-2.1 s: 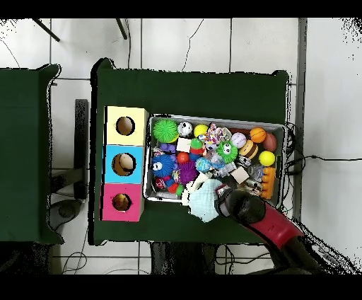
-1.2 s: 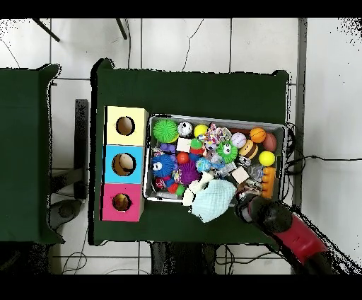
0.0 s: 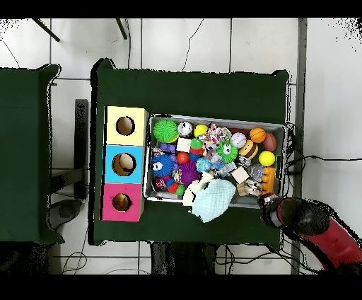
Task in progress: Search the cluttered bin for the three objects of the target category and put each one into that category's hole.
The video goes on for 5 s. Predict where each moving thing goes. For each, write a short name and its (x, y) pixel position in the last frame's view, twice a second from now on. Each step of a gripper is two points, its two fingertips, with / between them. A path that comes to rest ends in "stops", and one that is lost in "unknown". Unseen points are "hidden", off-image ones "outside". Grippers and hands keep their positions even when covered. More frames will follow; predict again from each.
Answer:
gripper: (262, 205)/(262, 205) (260, 203)/(260, 203) (250, 195)/(250, 195) (238, 191)/(238, 191) (228, 194)/(228, 194) (216, 193)/(216, 193) (206, 195)/(206, 195) (198, 192)/(198, 192) (195, 190)/(195, 190) (188, 186)/(188, 186) (183, 179)/(183, 179)

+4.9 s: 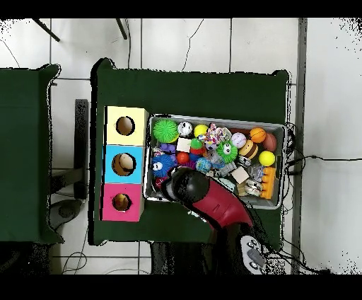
green spiky ball with eyes: (227, 151) (227, 151) (231, 150) (237, 148) (242, 144) stops
lavender ball: (239, 140) (239, 140) (241, 140) (249, 138) (256, 135) stops
small orange basketball: (258, 135) (258, 135) (259, 135) (265, 134) (274, 134) stops
toy hamburger: (248, 149) (248, 149) (251, 150) (255, 151) (258, 150) (257, 149) stops
yellow ball: (267, 158) (267, 158) (267, 158) (268, 158) (270, 158) (273, 157) (274, 156) stops
orange toy brick: (268, 182) (268, 182) (268, 183) (270, 184) hidden (276, 195) hidden (296, 173) hidden hidden hidden
blue globe ball: (203, 165) hidden hidden hidden hidden (252, 172) (244, 178) stops
wooden cube: (240, 175) (240, 175) hidden hidden hidden hidden (261, 177) (262, 175) hidden hidden hidden
gripper: (182, 181)/(182, 181) (190, 176)/(190, 176) (200, 172)/(200, 172) (209, 165)/(209, 165) (218, 166)/(218, 166) (248, 181)/(248, 181) (268, 194)/(268, 194) (265, 187)/(265, 187) (255, 181)/(255, 181) (258, 177)/(258, 177) (265, 175)/(265, 175)

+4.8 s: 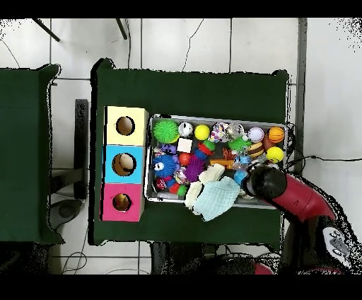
gripper: (262, 176)/(262, 176) (268, 174)/(268, 174) (269, 172)/(269, 172) (267, 163)/(267, 163) (266, 153)/(266, 153) (269, 152)/(269, 152) (265, 143)/(265, 143) (250, 140)/(250, 140) (242, 139)/(242, 139) (242, 138)/(242, 139) (238, 134)/(246, 143)

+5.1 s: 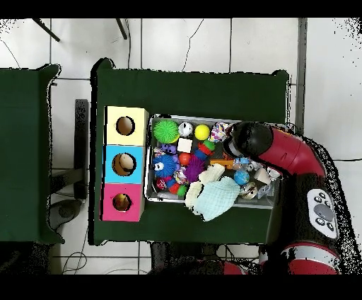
gripper: (238, 135)/(246, 143) (238, 134)/(245, 142) (237, 130)/(245, 138) (229, 126)/(236, 135) (222, 121)/(229, 130) (223, 117)/(230, 126) (235, 117)/(241, 126) (239, 121)/(246, 129) (241, 121)/(247, 130) (252, 128)/(259, 137) (264, 138)/(269, 148)

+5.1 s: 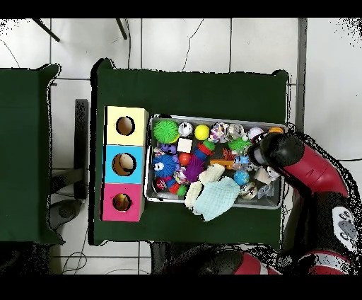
gripper: (262, 143)/(268, 153) (254, 146)/(260, 155) (250, 141)/(256, 151) (247, 141)/(253, 150) (241, 150)/(247, 159) (234, 153)/(240, 162) (234, 152)/(240, 161) (236, 150)/(242, 159) (239, 148)/(245, 158) (242, 151)/(248, 160) (241, 148)/(247, 157)

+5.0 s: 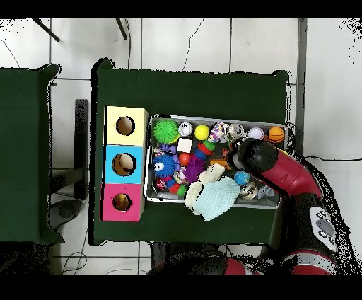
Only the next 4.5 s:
gripper: (241, 146)/(247, 155) (241, 139)/(247, 148) (239, 131)/(245, 140) (228, 123)/(235, 132) (227, 119)/(234, 128) (233, 120)/(239, 130) (234, 121)/(241, 131) (232, 127)/(239, 136) (231, 131)/(237, 140) (233, 131)/(239, 140)

